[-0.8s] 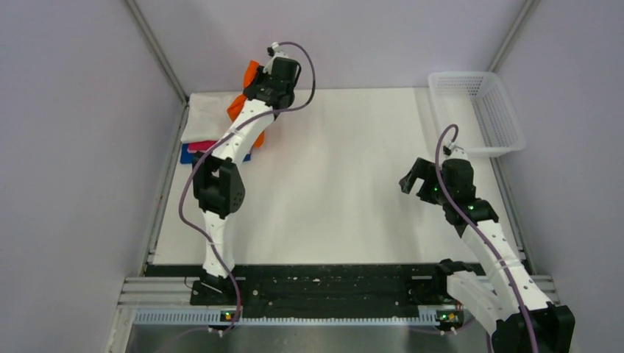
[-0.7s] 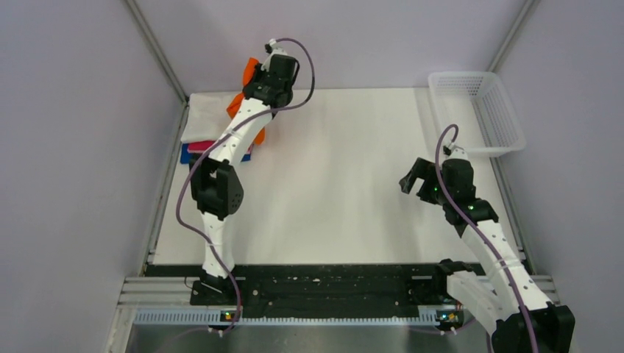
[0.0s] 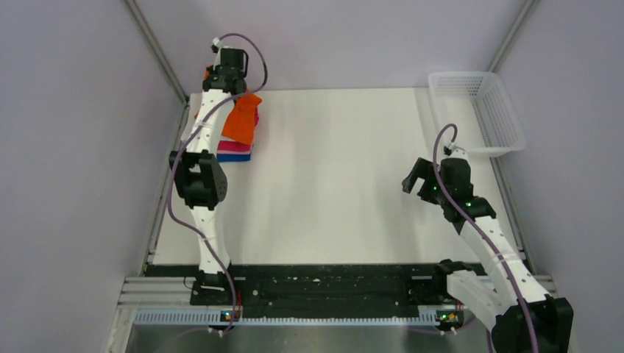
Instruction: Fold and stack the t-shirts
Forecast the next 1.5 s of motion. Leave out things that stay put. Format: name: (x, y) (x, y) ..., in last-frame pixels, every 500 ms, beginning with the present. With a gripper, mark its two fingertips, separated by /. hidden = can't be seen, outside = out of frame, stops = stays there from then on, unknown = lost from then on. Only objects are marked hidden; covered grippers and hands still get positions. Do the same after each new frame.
robot's left gripper: (210, 98)/(211, 98) (176, 108)/(201, 105) (184, 98)/(210, 88) (240, 168)/(262, 159)

